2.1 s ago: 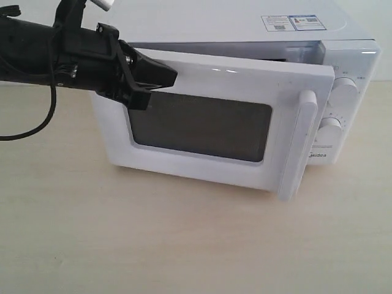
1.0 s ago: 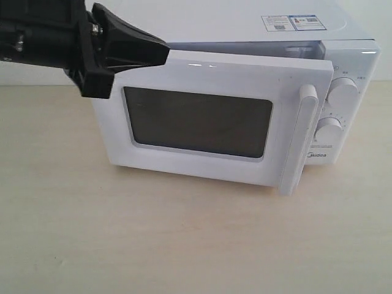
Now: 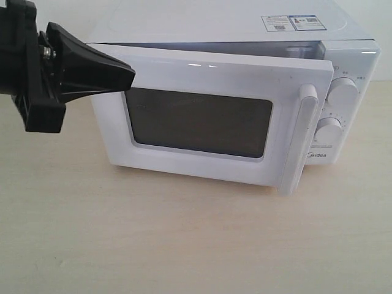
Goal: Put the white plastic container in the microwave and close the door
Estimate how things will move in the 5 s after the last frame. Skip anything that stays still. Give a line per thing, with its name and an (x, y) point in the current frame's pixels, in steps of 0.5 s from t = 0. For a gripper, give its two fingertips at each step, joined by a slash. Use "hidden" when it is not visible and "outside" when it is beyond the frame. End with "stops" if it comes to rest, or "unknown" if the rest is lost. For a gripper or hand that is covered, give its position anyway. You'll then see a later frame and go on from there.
robot's left gripper: (131, 73)/(132, 76) (126, 57)/(127, 59) (128, 60)/(130, 62) stops
robot's right gripper: outside outside outside (365, 57)/(365, 57) outside outside outside outside outside outside (307, 50)/(307, 50)

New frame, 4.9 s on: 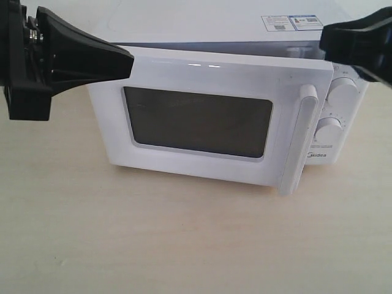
white microwave door: (209, 113) (209, 113) (209, 113) (207, 110) (205, 106) (204, 105) (203, 103) stops
robot's left gripper: (129, 59)/(131, 61) (129, 59)/(131, 61) (129, 59)/(131, 61) (129, 59)/(131, 61) (129, 59)/(131, 61) (129, 59)/(131, 61) (129, 59)/(131, 61) (129, 59)/(131, 61) (131, 55)/(133, 57) (133, 52)/(135, 54) (133, 52)/(135, 54)
robot's right gripper: (324, 37)/(324, 37) (259, 44)/(259, 44) (286, 73)/(286, 73) (261, 74)/(261, 74) (275, 67)/(275, 67) (263, 56)/(263, 56) (266, 60)/(266, 60) (266, 50)/(266, 50) (263, 27)/(263, 27) outside outside

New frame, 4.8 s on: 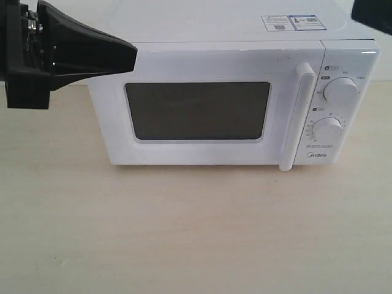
robot's left gripper: (133, 52)/(135, 54) (119, 33)/(120, 35) outside outside outside outside outside outside outside stops
robot's right gripper: outside outside outside outside outside outside outside outside outside outside (349, 0)/(349, 0)

